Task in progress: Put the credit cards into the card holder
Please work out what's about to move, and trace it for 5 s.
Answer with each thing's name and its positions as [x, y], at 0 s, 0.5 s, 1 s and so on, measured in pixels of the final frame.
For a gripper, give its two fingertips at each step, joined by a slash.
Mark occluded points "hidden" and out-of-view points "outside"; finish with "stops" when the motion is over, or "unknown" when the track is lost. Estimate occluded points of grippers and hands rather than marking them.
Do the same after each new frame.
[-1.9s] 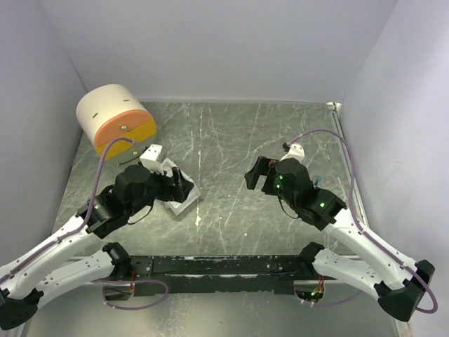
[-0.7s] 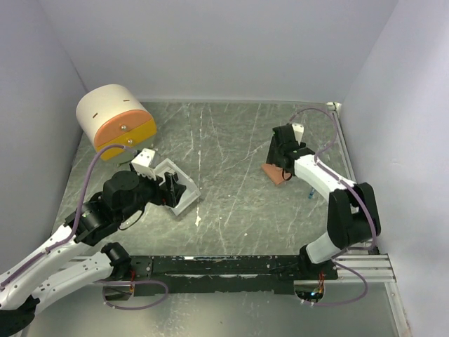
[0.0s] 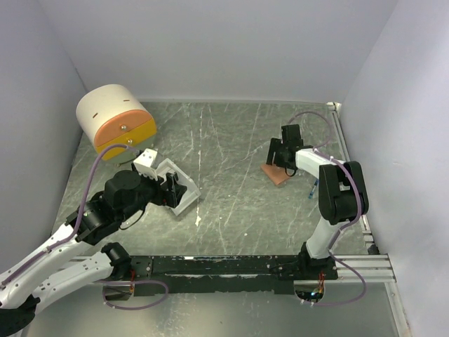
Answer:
brown card holder with blue sleeves: [276, 174] [269, 181] [247, 202] [231, 218] stops
robot's left gripper: [164, 179]/[185, 186] [167, 181]/[188, 188] [179, 188]/[196, 196] [180, 189]/[197, 197] [172, 183]/[189, 192] [170, 181]/[187, 190] [170, 181]/[187, 190] [171, 182]/[188, 190] stops
robot's right gripper: [268, 163]/[284, 166] [264, 171]/[277, 174] [244, 193]/[255, 194] [230, 213]/[243, 214] [230, 209]/[239, 208] [230, 212]/[236, 211] [230, 214]/[236, 213] stops

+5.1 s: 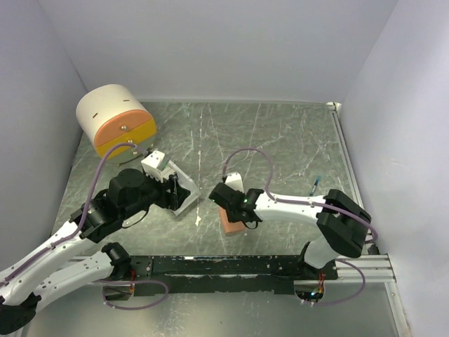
brown card holder with blue sleeves: [232, 218] [218, 218] [222, 216] [223, 216] [230, 216] [231, 216] [234, 216] [234, 217] [235, 217] stops
robot's left gripper: [174, 184]/[189, 191] [182, 189]/[194, 193] [192, 200]/[202, 203] [196, 205]/[204, 207] [199, 208]/[207, 210] [207, 212]/[215, 213] [210, 216]/[218, 218] [212, 221]/[220, 223] [212, 222]/[220, 223] [211, 222]/[221, 223] [219, 221]/[225, 222]
robot's right gripper: [234, 215]/[235, 214] [225, 207]/[227, 207] [225, 204]/[226, 204] [244, 207]/[245, 207] [258, 214]/[260, 214] [259, 214]/[260, 215] [262, 216]/[263, 216] stops

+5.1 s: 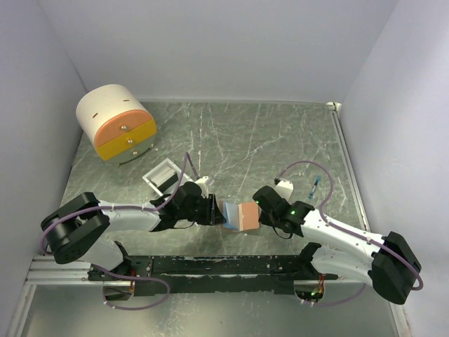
brown card holder with blue sleeves: [239, 216] [240, 216] [235, 217] [234, 220] [233, 222] [233, 222] [233, 224] [233, 225] [231, 225] stops
robot's left gripper: [221, 220]/[226, 221] [226, 220]/[227, 220] [221, 220]/[221, 220] [218, 221]/[221, 221] [219, 221]/[220, 221] [217, 221]/[218, 221] [221, 223]/[221, 223] [222, 225]/[222, 225] [218, 225]/[218, 225] stops
robot's right gripper: [262, 216]/[263, 217] [261, 216]/[262, 216] [240, 202]/[254, 204] [237, 212]/[245, 213] [237, 211]/[243, 212] [234, 222]/[238, 222] [234, 222]/[236, 222] [233, 221]/[235, 221] [227, 218]/[235, 218] [222, 216]/[233, 218] [222, 218]/[230, 220]

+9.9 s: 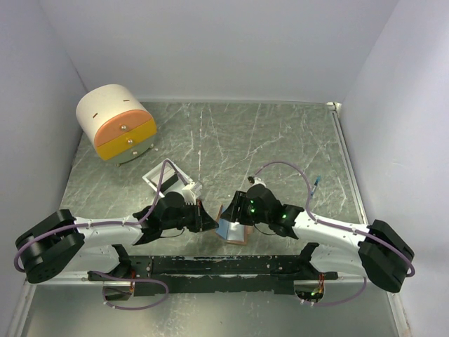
robot's left gripper: [218, 225]/[218, 225] [217, 226]/[217, 226] [216, 225]/[216, 225] [215, 225]/[215, 225] [214, 225]/[214, 225] [214, 226]/[214, 226] [209, 229]/[215, 228] [194, 211]/[208, 209] [162, 178]/[179, 181] [161, 172]/[177, 183] [160, 174]/[173, 183]
robot's right gripper: [222, 216]/[231, 218] [222, 218]/[231, 220] [227, 216]/[239, 218] [226, 215]/[239, 216] [229, 218]/[240, 219] [224, 217]/[234, 218] [222, 219]/[233, 220] [222, 222]/[233, 222] stops

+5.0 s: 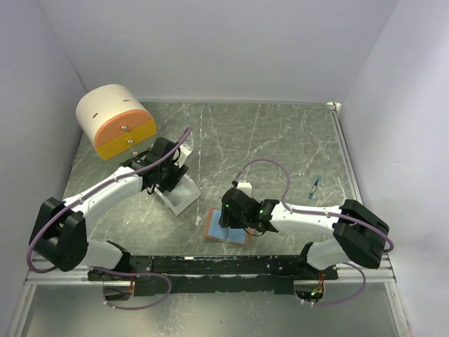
robot's left gripper: [160, 174]/[173, 183] [161, 176]/[172, 187] [161, 174]/[170, 183] [161, 173]/[168, 180] [162, 174]/[169, 180] [165, 174]/[173, 182] [164, 173]/[171, 180] [165, 173]/[169, 178] [167, 175]/[168, 176] stops

